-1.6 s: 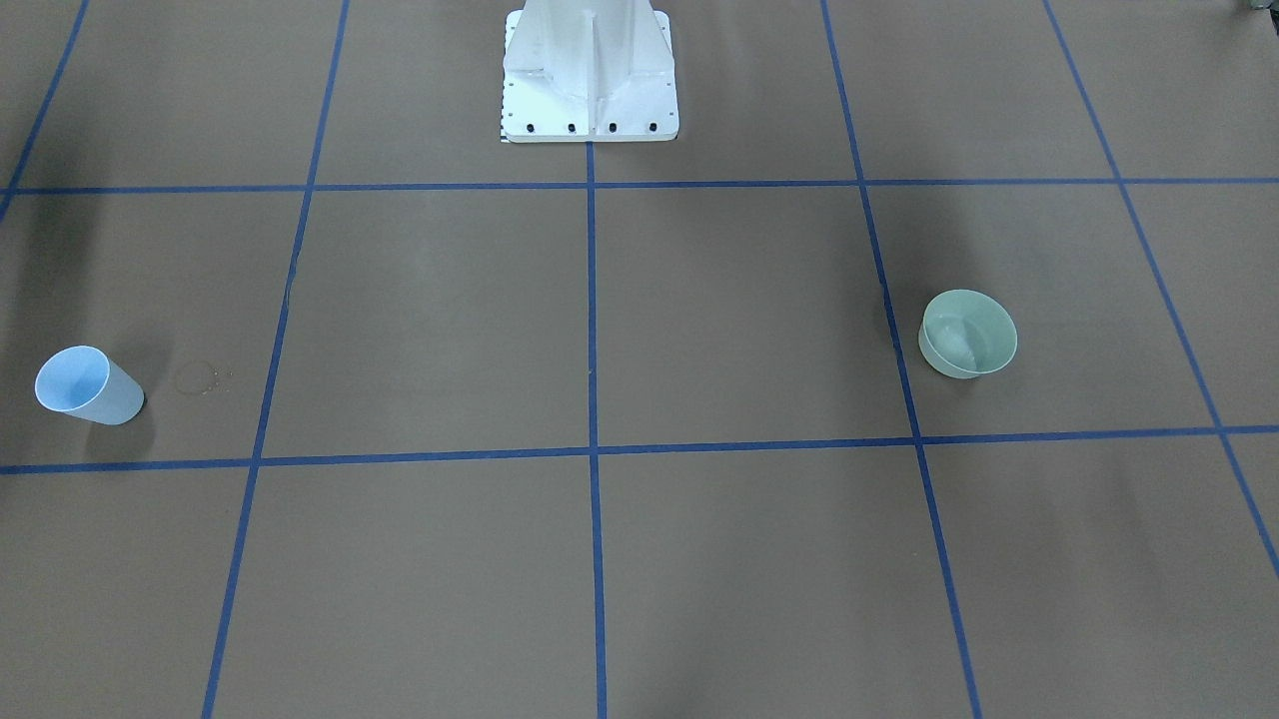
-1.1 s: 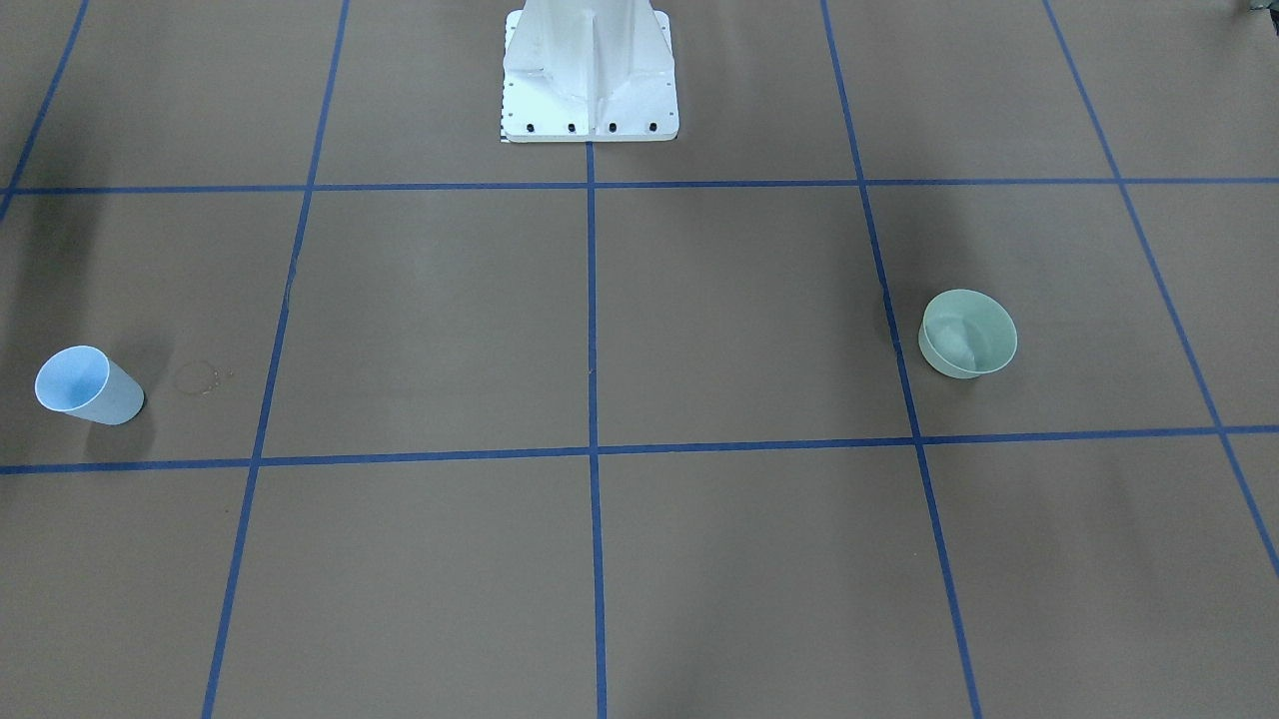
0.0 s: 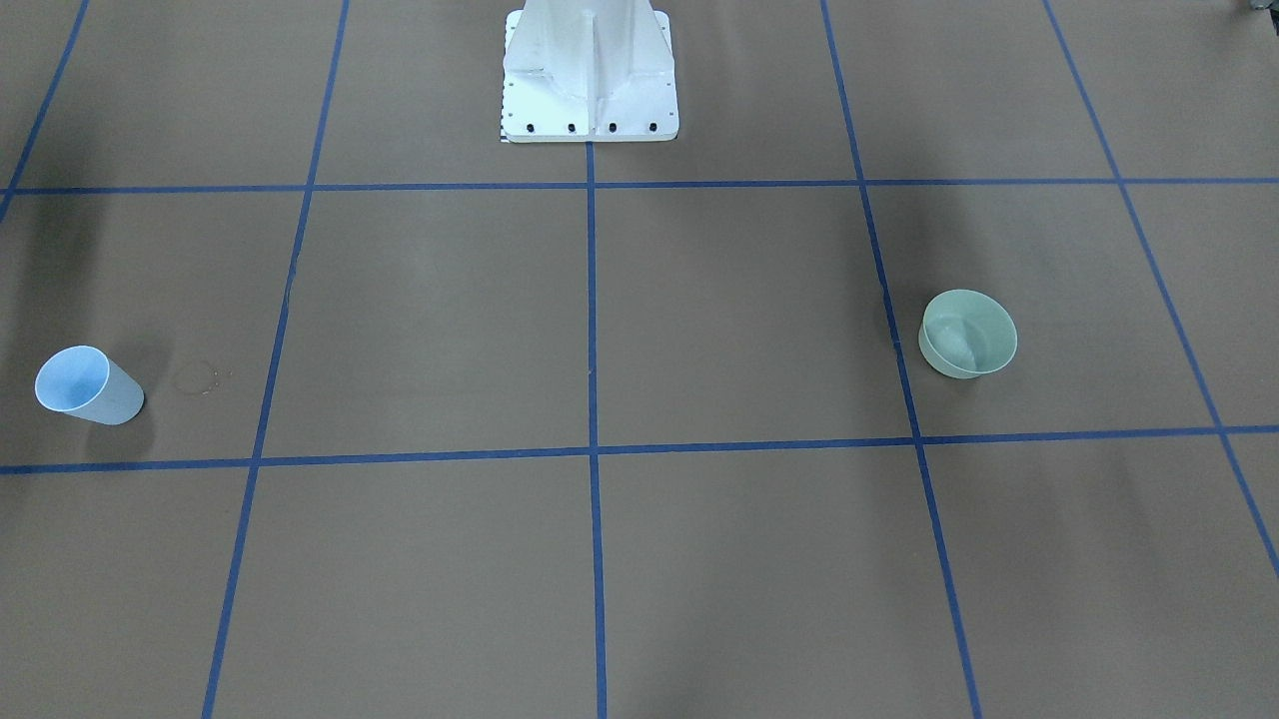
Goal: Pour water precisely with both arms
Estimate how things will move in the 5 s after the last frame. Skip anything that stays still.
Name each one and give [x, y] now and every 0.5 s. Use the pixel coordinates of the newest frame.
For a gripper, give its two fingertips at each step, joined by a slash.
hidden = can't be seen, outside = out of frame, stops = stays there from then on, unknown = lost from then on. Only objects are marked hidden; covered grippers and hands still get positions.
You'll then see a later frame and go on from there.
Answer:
pale green bowl: [967, 334] [967, 334] [967, 334] [967, 334] [967, 334] [967, 334] [967, 334] [906, 337] [753, 345] [627, 352] [606, 352]
robot's left gripper: outside outside [1261, 299]/[1194, 288] [1098, 314]/[1037, 308] [1051, 327]/[990, 320] [1037, 337]/[981, 331] [1015, 337]/[980, 333] [985, 340]/[976, 340] [845, 339]/[844, 339] [656, 347]/[656, 347] [625, 346]/[624, 346]

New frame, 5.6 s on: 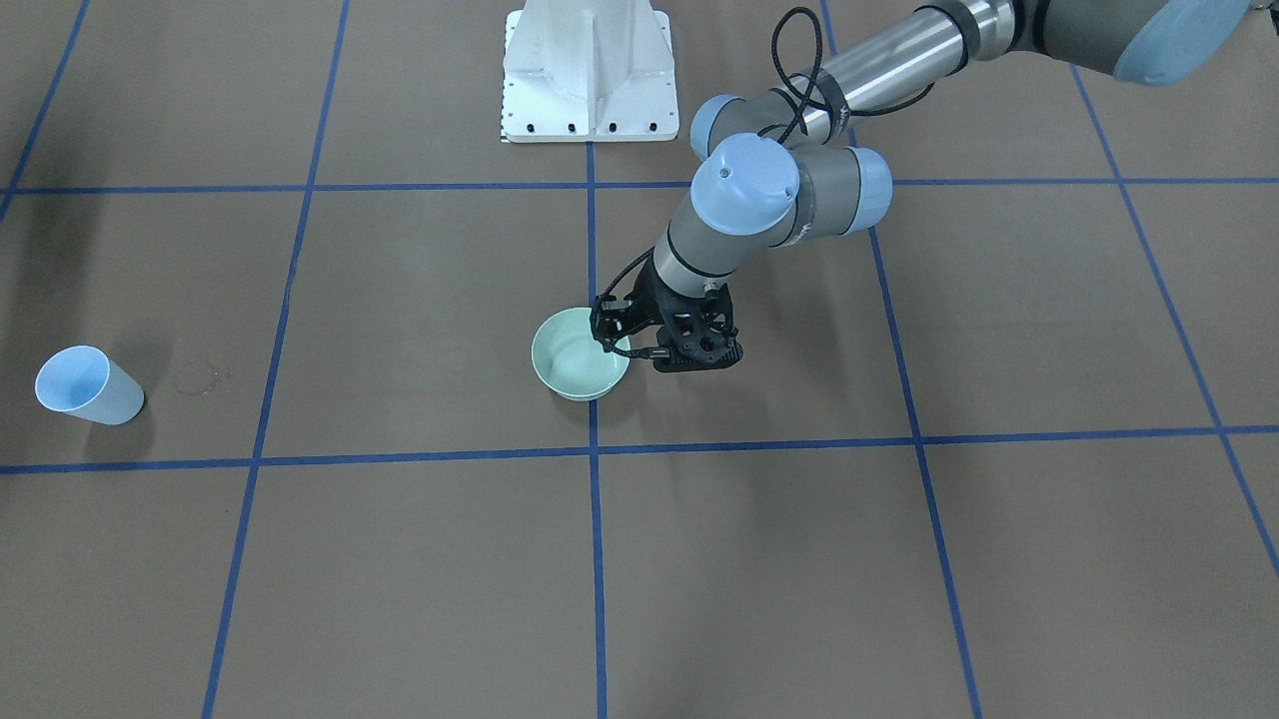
light blue cup: [88, 385] [88, 385] [88, 385] [88, 385] [88, 385] [88, 385] [88, 385] [89, 386] [89, 387] [90, 387] [194, 399]
robot's left gripper: [669, 340]/[613, 343] [730, 312]/[664, 315] [734, 310]/[668, 313] [734, 308]/[667, 311] [736, 301]/[669, 304] [737, 299]/[670, 302] [739, 302]/[673, 305] [742, 302]/[676, 306] [743, 302]/[676, 305] [743, 301]/[677, 304] [759, 304]/[691, 306]
robot's right gripper: outside outside [32, 301]/outside [66, 316]/outside [92, 330]/[17, 371] [96, 344]/[20, 383] [112, 353]/[38, 393] [120, 357]/[45, 398] [122, 363]/[48, 403] [120, 372]/[65, 402] [162, 392]/[107, 424]

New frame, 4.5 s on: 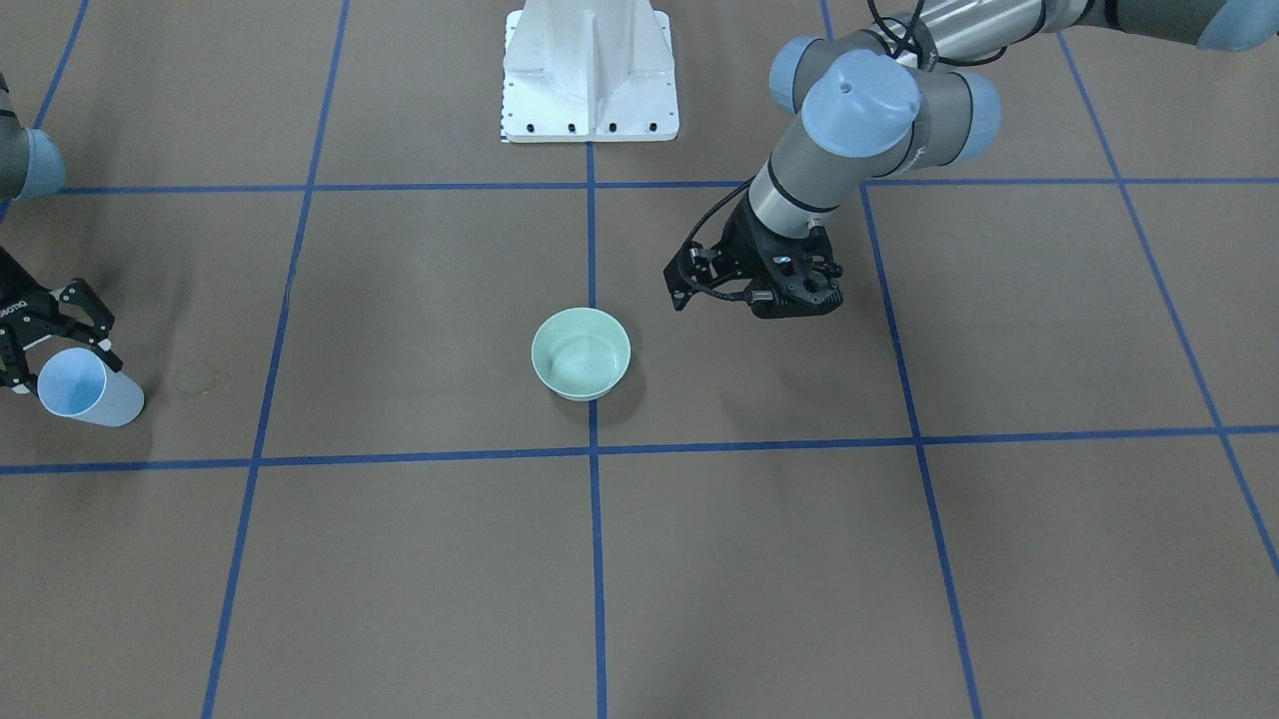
light blue cup: [90, 387] [202, 400] [313, 413] [395, 392] [469, 362] [540, 333] [546, 330] [549, 326] [533, 326] [514, 326] [517, 325]
robot's left gripper: [743, 301]/[677, 304] [762, 305]/[695, 307] [845, 324]/[778, 323] [880, 343]/[812, 341] stops
robot's right gripper: [121, 372]/[66, 402] [168, 395]/[112, 428] [323, 409]/[267, 443] [485, 363]/[433, 394] [543, 335]/[495, 361] [564, 320]/[515, 346] [567, 318]/[518, 344] [571, 313]/[523, 339] [539, 310]/[493, 333] [525, 307]/[488, 331] [542, 304]/[513, 327]

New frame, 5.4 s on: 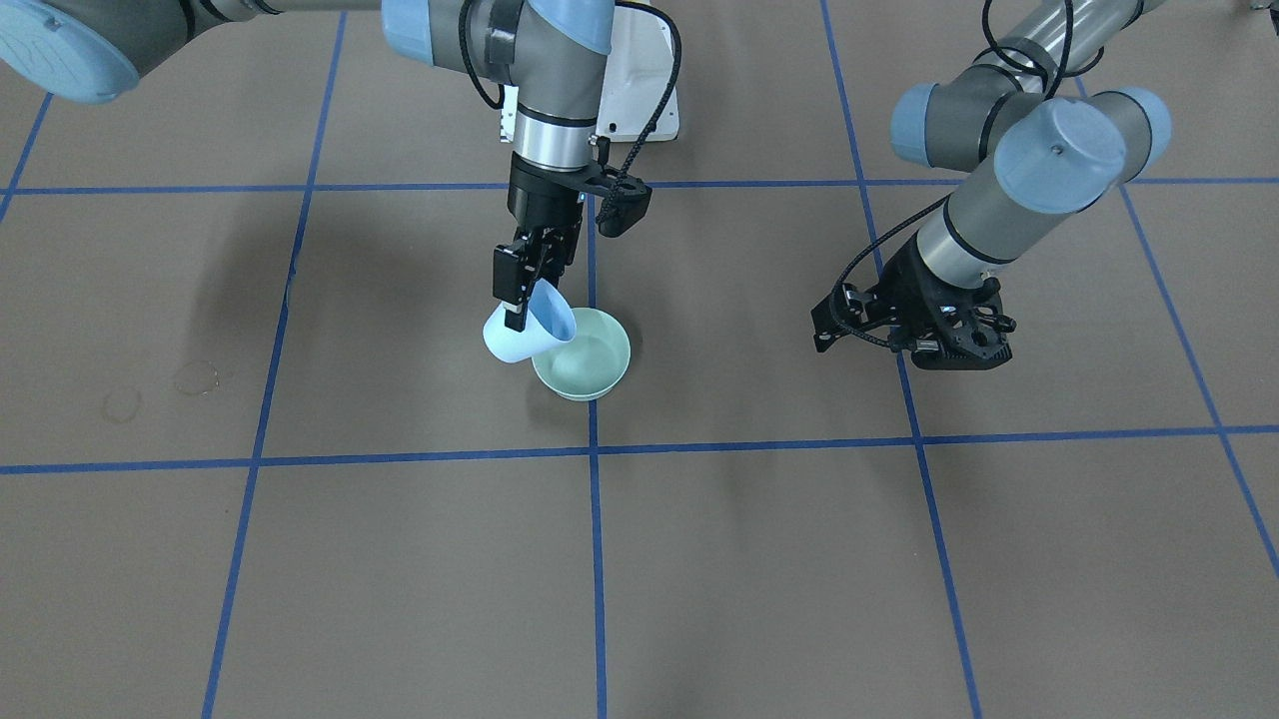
light blue cup: [528, 324] [527, 329] [526, 335] [526, 337] [526, 338] [527, 340] [511, 343] [477, 345] [440, 348] [318, 349] [199, 357]
robot's right gripper: [543, 306]/[520, 328] [544, 313]/[529, 335] [537, 316]/[536, 339] [533, 320]/[539, 343] [530, 324]/[542, 346] [529, 324]/[544, 346] [535, 317]/[549, 338] [513, 308]/[509, 329] [463, 328]/[428, 352] [363, 327]/[306, 354] [235, 347]/[170, 373]

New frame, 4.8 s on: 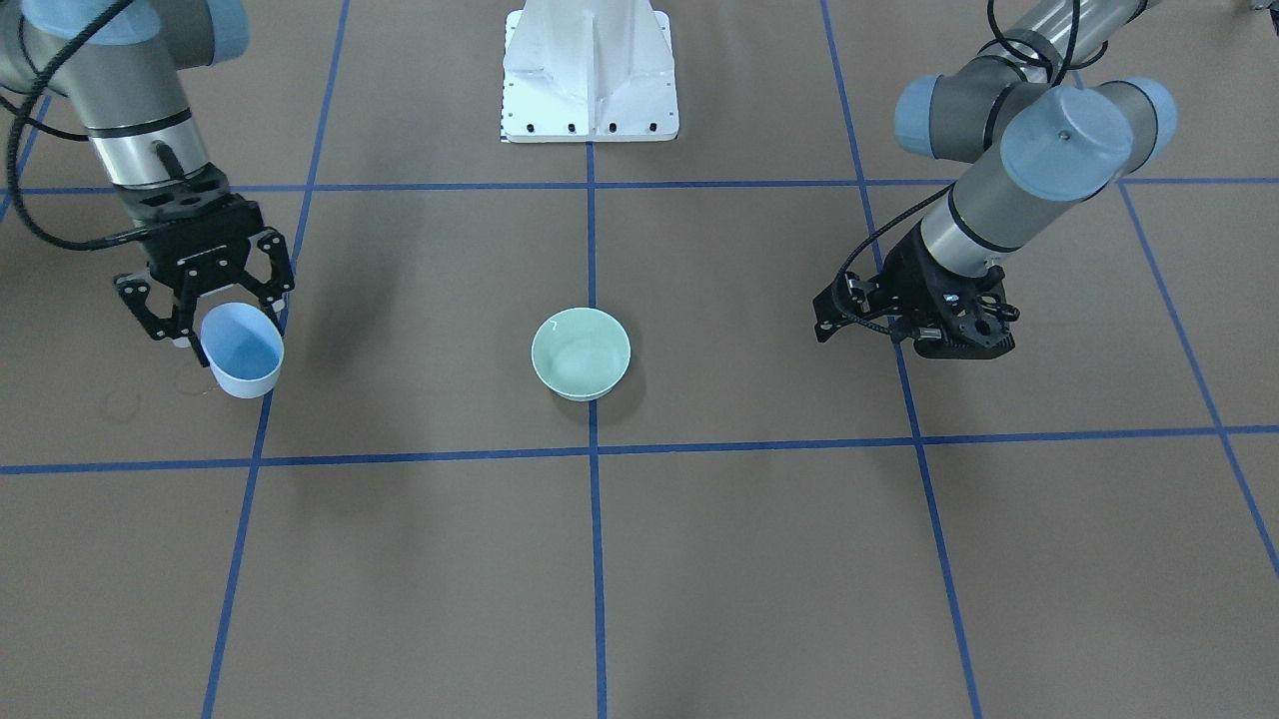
light blue cup: [242, 350] [129, 370] [87, 390] [53, 411] [70, 410] [84, 403] [98, 396] [110, 393] [122, 391] stops
robot's right gripper: [280, 337]/[217, 363] [168, 357]/[99, 385] [92, 388]/[25, 420] [86, 398]/[21, 429] [104, 393]/[43, 427] [97, 387]/[40, 421] [125, 377]/[70, 412] [143, 372]/[90, 406] [148, 371]/[95, 406] [154, 360]/[83, 407] [155, 357]/[83, 404]

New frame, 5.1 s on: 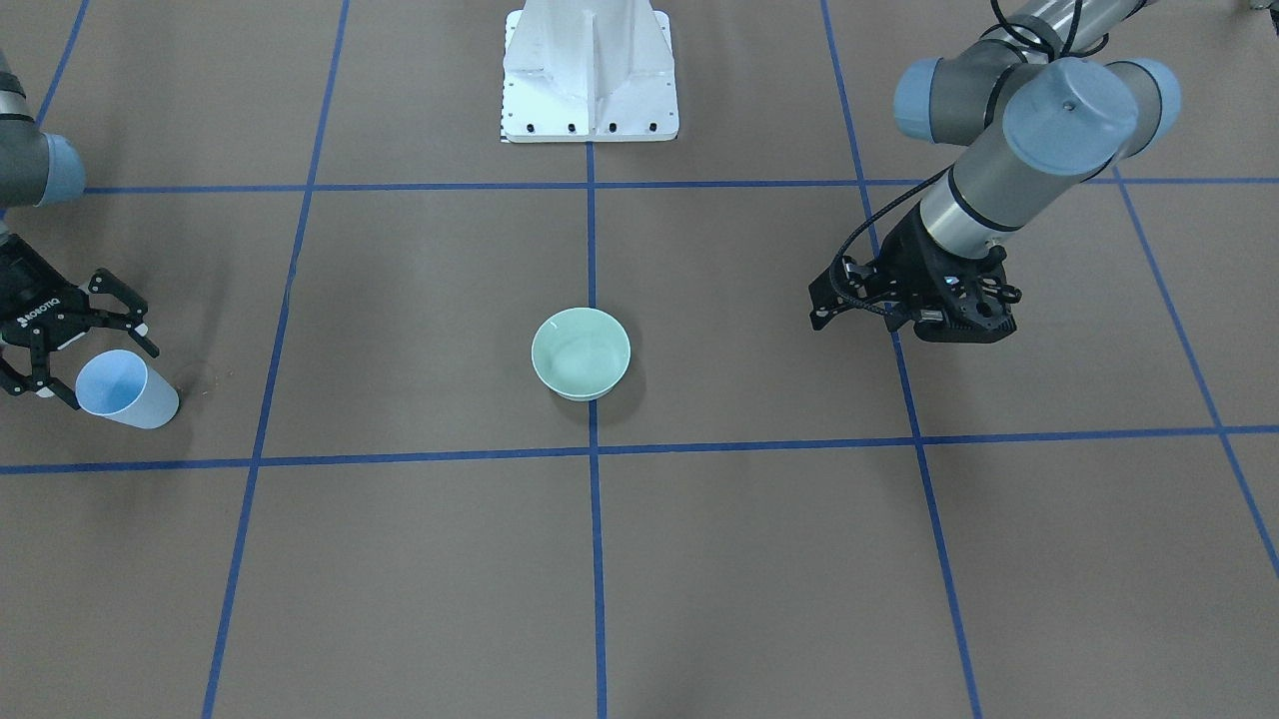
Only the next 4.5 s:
pale green bowl: [580, 354] [580, 354] [580, 354] [580, 354] [580, 354] [580, 354] [580, 354] [622, 346] [666, 338] [701, 332]
robot's left gripper: [884, 324]/[815, 321] [884, 323]/[816, 320] [884, 323]/[815, 321] [868, 320]/[801, 320] [743, 317]/[673, 319] [668, 341]/[598, 345] [652, 352]/[597, 355] [636, 353]/[609, 355] [642, 351]/[640, 351] [800, 331]/[799, 331]
robot's right gripper: [152, 356]/[80, 404] [135, 334]/[70, 387] [87, 342]/[16, 395] outside outside outside outside outside stops

